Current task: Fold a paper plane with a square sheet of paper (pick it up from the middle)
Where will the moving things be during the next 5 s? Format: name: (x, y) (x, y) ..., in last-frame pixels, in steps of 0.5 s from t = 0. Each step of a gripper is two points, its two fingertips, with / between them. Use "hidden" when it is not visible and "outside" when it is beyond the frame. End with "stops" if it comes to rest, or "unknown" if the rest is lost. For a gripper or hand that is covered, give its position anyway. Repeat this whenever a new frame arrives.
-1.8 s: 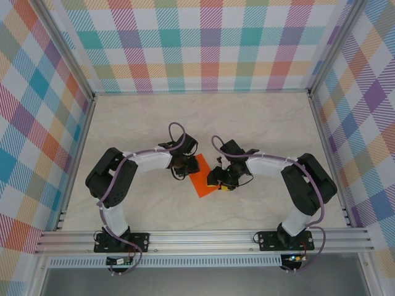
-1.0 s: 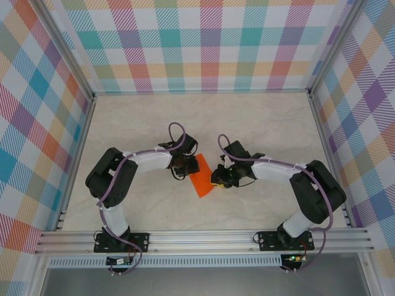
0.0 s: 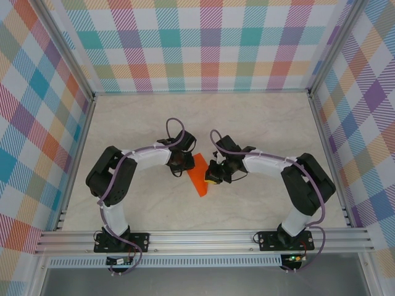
robot's left gripper: (186, 167)/(189, 167) (189, 166)/(191, 165) (189, 166)/(191, 165) (189, 166)/(191, 165) (189, 166)/(191, 165) (189, 166)/(191, 165) (189, 165)/(191, 165) (175, 163)/(178, 162) (177, 166)/(179, 165) (187, 169)/(188, 169) (194, 174)/(194, 174)
robot's right gripper: (206, 181)/(206, 181) (199, 179)/(199, 179) (198, 178)/(198, 178) (197, 178)/(197, 178) (197, 179)/(197, 179) (197, 179)/(197, 179) (197, 179)/(197, 180) (193, 177)/(198, 180) (194, 178)/(197, 180) (197, 180)/(197, 180) (197, 180)/(197, 180)

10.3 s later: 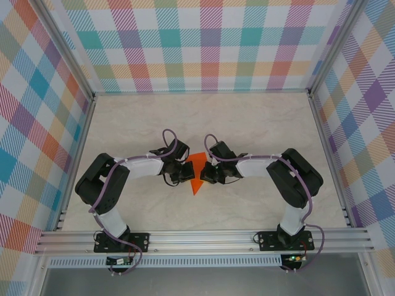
robot's left gripper: (193, 178)/(193, 178) (192, 178)/(192, 178) (190, 178)/(190, 178) (190, 178)/(190, 178) (190, 177)/(190, 177) (190, 175)/(190, 175) (195, 168)/(195, 168) (196, 182)/(196, 182) (193, 183)/(193, 183) stops
robot's right gripper: (201, 179)/(201, 179) (200, 178)/(200, 178) (203, 177)/(203, 177) (209, 170)/(209, 170) (203, 168)/(203, 168) (204, 174)/(204, 174) stops

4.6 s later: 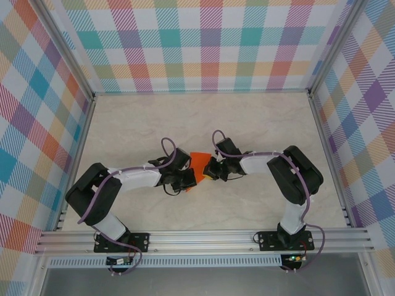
robot's left gripper: (195, 185)/(195, 185) (193, 185)/(193, 185) (192, 185)/(192, 185) (189, 188)/(189, 188) (188, 189)/(188, 189) (180, 192)/(180, 192) (189, 183)/(189, 183) (187, 185)/(187, 185) stops
robot's right gripper: (204, 175)/(204, 175) (204, 175)/(204, 175) (204, 175)/(204, 175) (203, 175)/(203, 175) (203, 175)/(203, 175) (203, 175)/(203, 175) (203, 175)/(203, 175) (203, 175)/(203, 175) (196, 174)/(196, 174) (193, 181)/(193, 181) (209, 170)/(209, 170)

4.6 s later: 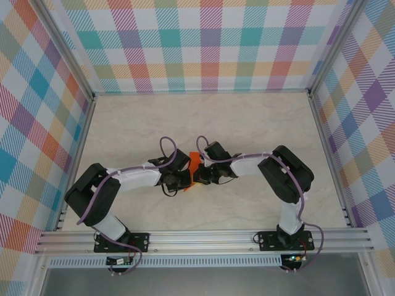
robot's left gripper: (187, 185)/(187, 185) (187, 186)/(187, 186) (182, 184)/(182, 184) (181, 183)/(181, 183) (191, 174)/(191, 174) (190, 179)/(190, 179) (187, 180)/(187, 180) (180, 181)/(180, 181) (166, 185)/(166, 185) (181, 176)/(184, 174) (193, 174)/(193, 174)
robot's right gripper: (194, 181)/(194, 181) (213, 166)/(213, 166) (202, 171)/(202, 171) (196, 175)/(196, 175) (197, 175)/(197, 175) (197, 175)/(197, 175) (197, 175)/(197, 175) (196, 175)/(196, 175) (196, 175)/(196, 175) (206, 178)/(206, 178) (208, 173)/(216, 177)

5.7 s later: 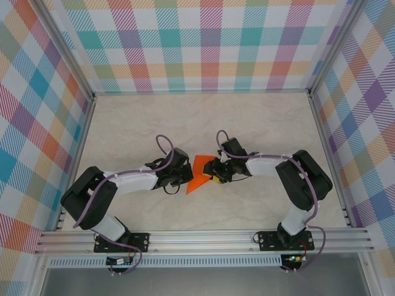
orange folded paper: (202, 171) (201, 171) (207, 166) (211, 162) (210, 169) (209, 171) stops
robot's left gripper: (190, 175)/(190, 175) (189, 176)/(189, 176) (178, 169)/(191, 167) (173, 162)/(193, 161) (181, 164)/(196, 168) (193, 172)/(203, 181) (201, 174)/(206, 180) (204, 176)/(205, 177) stops
robot's right gripper: (203, 174)/(210, 178) (201, 174)/(203, 175) (209, 172)/(209, 172) (208, 161)/(208, 161) (208, 167)/(208, 167) (209, 170)/(210, 170) (210, 170)/(210, 170) (209, 169)/(211, 172) (215, 160)/(222, 167) (211, 165)/(218, 170) (208, 172)/(215, 176)

